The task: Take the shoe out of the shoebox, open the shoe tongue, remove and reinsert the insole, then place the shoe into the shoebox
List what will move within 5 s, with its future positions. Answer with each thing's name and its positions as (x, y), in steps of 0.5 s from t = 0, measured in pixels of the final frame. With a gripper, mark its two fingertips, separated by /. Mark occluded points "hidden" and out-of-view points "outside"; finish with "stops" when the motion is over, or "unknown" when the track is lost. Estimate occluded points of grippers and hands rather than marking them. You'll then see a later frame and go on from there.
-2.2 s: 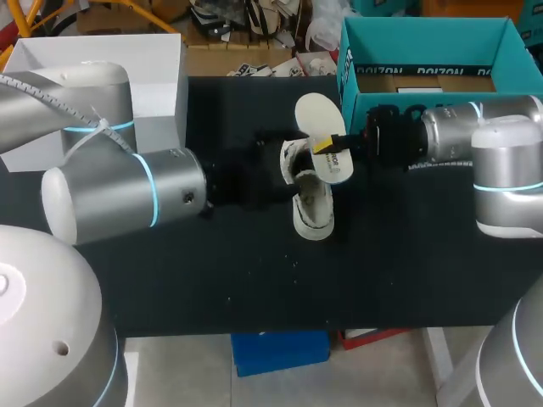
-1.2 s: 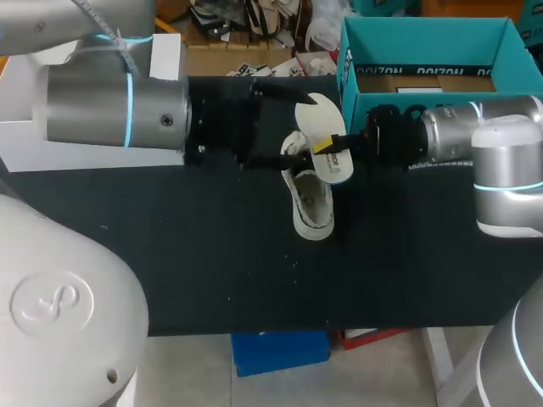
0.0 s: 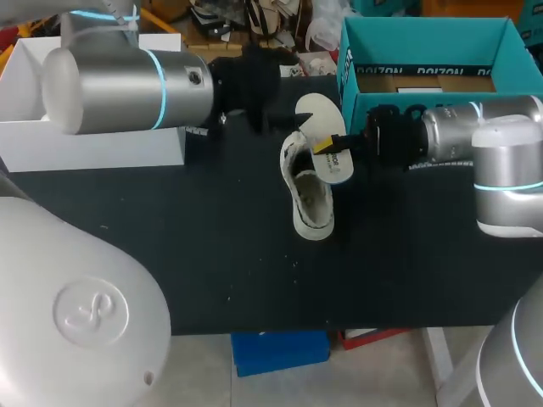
robot's left gripper: (298, 62)/(309, 110) (281, 16)/(312, 49) outside/(329, 28) outside/(324, 34) outside/(329, 8) outside/(324, 9) outside/(320, 10) outside/(315, 21) (332, 26)/(313, 38) (341, 28)/(317, 25) (341, 51)/(313, 49)

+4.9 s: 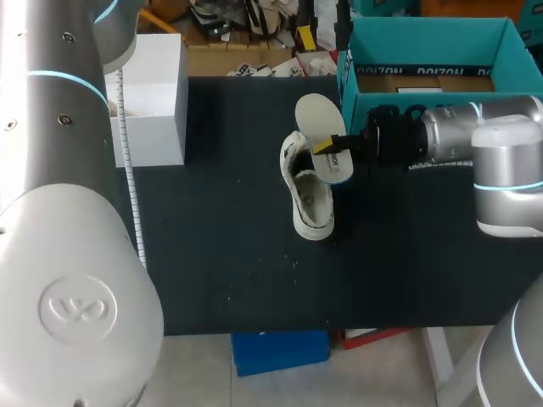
robot's left gripper: (340, 50)/(313, 48) (345, 58)/(316, 59) (345, 66)/(315, 72) (351, 87)/(316, 97) (352, 100)/(312, 114) (360, 110)/(317, 130) (361, 112)/(318, 135) (352, 116)/(307, 132) (341, 100)/(297, 115) (325, 92)/(283, 107) (321, 80)/(282, 96)

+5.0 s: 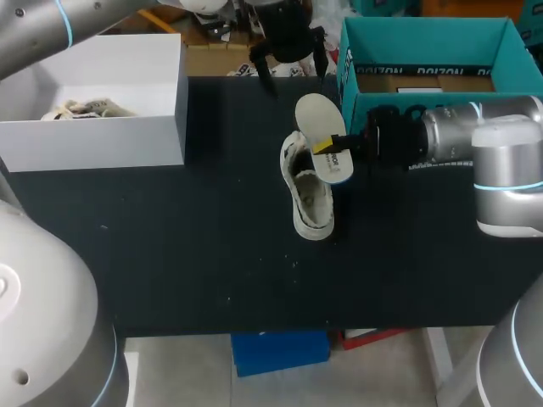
robot's left gripper: (321, 80)/(282, 96) (326, 73)/(288, 89) (331, 83)/(291, 99) (345, 106)/(303, 122) (354, 128)/(309, 144) (349, 120)/(308, 147) (316, 128)/(283, 163) (314, 127)/(284, 165) (313, 145)/(288, 182) (289, 139)/(272, 175) (289, 134)/(281, 170)

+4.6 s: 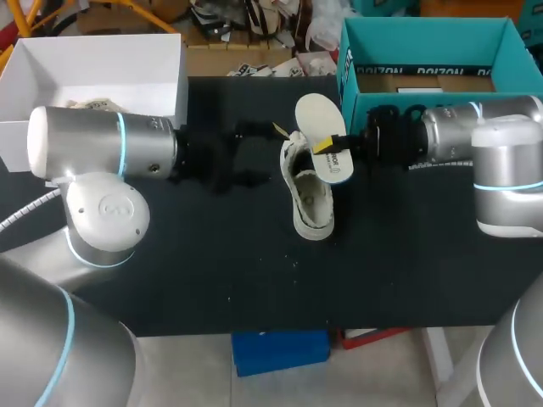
white insole: (324, 138) (324, 138) (324, 138) (324, 138) (324, 139) (322, 142) (313, 170) (294, 206) (281, 237) (283, 253) (291, 246)
robot's left gripper: (288, 138)/(273, 174) (289, 131)/(283, 167) (309, 129)/(304, 162) (316, 124)/(313, 148) (321, 128)/(320, 135) (318, 134)/(318, 136) (310, 162)/(310, 164) (290, 198)/(290, 200) (277, 231)/(276, 233) (279, 250)/(278, 252) (294, 233)/(292, 234)
robot's right gripper: (312, 152)/(312, 155) (312, 152)/(312, 155) (312, 152)/(312, 155) (312, 152)/(312, 155) (312, 152)/(312, 155) (312, 144)/(314, 161) (333, 139)/(339, 173) (361, 150)/(373, 184) (397, 158)/(411, 193) (414, 162)/(430, 198) (414, 163)/(429, 199)

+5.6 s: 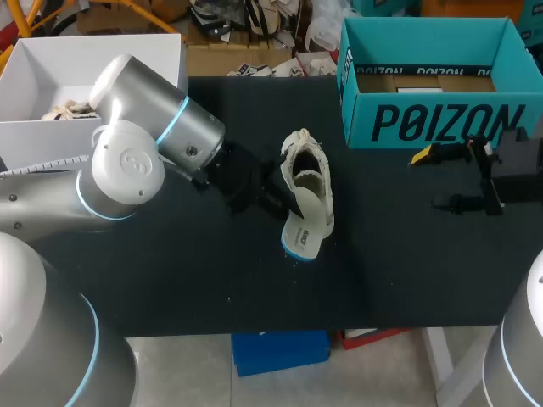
white insole: (304, 224) (306, 219) (302, 210) (277, 203) (267, 201) (257, 199) (249, 198) (251, 199) (252, 200) (250, 199) (248, 199)
robot's left gripper: (303, 217)/(302, 219) (306, 212)/(304, 214) (302, 203)/(300, 205) (276, 195)/(275, 197) (256, 189)/(255, 191) (253, 192)/(253, 194) (245, 190)/(245, 191) (245, 192)/(245, 194) (251, 192)/(250, 193) (247, 191)/(246, 193) (246, 192)/(245, 194)
robot's right gripper: (413, 163)/(429, 200) (413, 163)/(428, 200) (416, 163)/(432, 200) (387, 158)/(408, 196) (381, 155)/(403, 192) (358, 163)/(372, 206) (325, 156)/(340, 197) (309, 155)/(325, 195) (297, 157)/(312, 198) (292, 166)/(301, 193) (296, 170)/(304, 199)

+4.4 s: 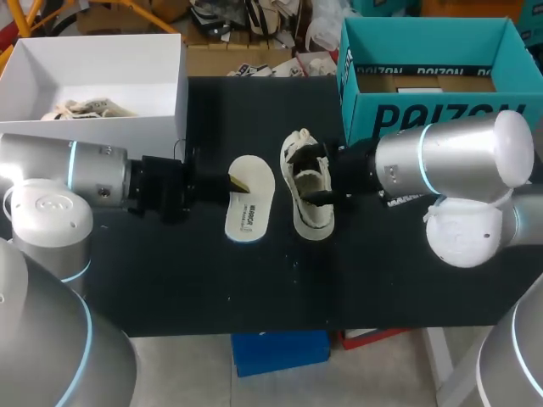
white insole: (250, 199) (249, 200) (244, 196) (241, 193) (239, 190) stops
robot's left gripper: (248, 191)/(247, 193) (246, 192)/(246, 194) (242, 190)/(242, 192) (237, 185)/(237, 186) (236, 183)/(235, 184) stops
robot's right gripper: (291, 162)/(302, 195) (296, 168)/(304, 198) (295, 167)/(304, 195) (300, 165)/(307, 189) (296, 165)/(302, 185) (303, 167)/(309, 184) (309, 160)/(315, 176) (301, 166)/(306, 179) (305, 174)/(306, 175) (304, 164)/(304, 164) (297, 138)/(297, 138)

